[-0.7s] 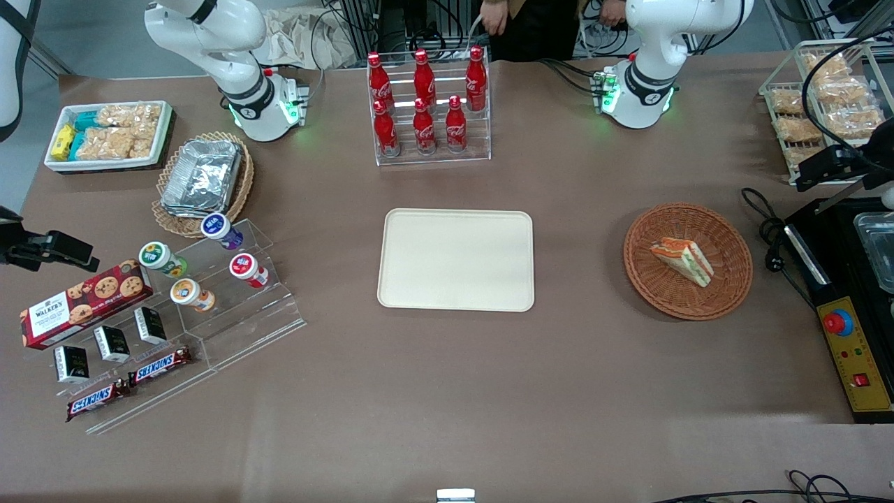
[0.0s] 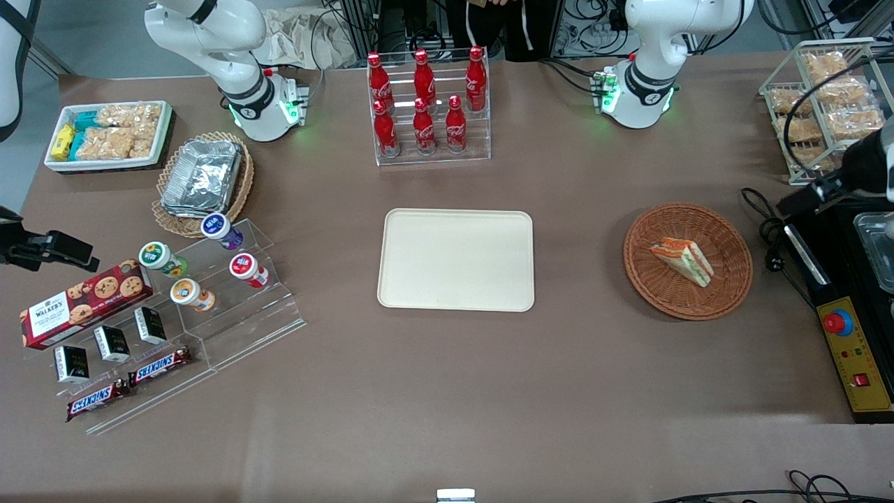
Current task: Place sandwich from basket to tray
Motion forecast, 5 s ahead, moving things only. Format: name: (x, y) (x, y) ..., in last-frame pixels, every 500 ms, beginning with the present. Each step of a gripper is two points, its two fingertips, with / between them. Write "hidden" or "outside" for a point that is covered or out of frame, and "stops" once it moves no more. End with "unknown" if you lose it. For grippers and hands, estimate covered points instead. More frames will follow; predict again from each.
wrapped triangular sandwich: (683, 260) (683, 260) (683, 260) (683, 260) (683, 260) (693, 251) (698, 237) (670, 202) (595, 220) (516, 249) (506, 253)
gripper: (781, 210)/(829, 188) (734, 251)/(758, 213) (699, 264)/(713, 229) (687, 270)/(698, 237) (677, 274)/(688, 244) (679, 268)/(683, 255) (705, 231)/(710, 225) (683, 175)/(693, 169) (571, 207)/(581, 205) (505, 227)/(514, 226) (496, 238)/(504, 237)

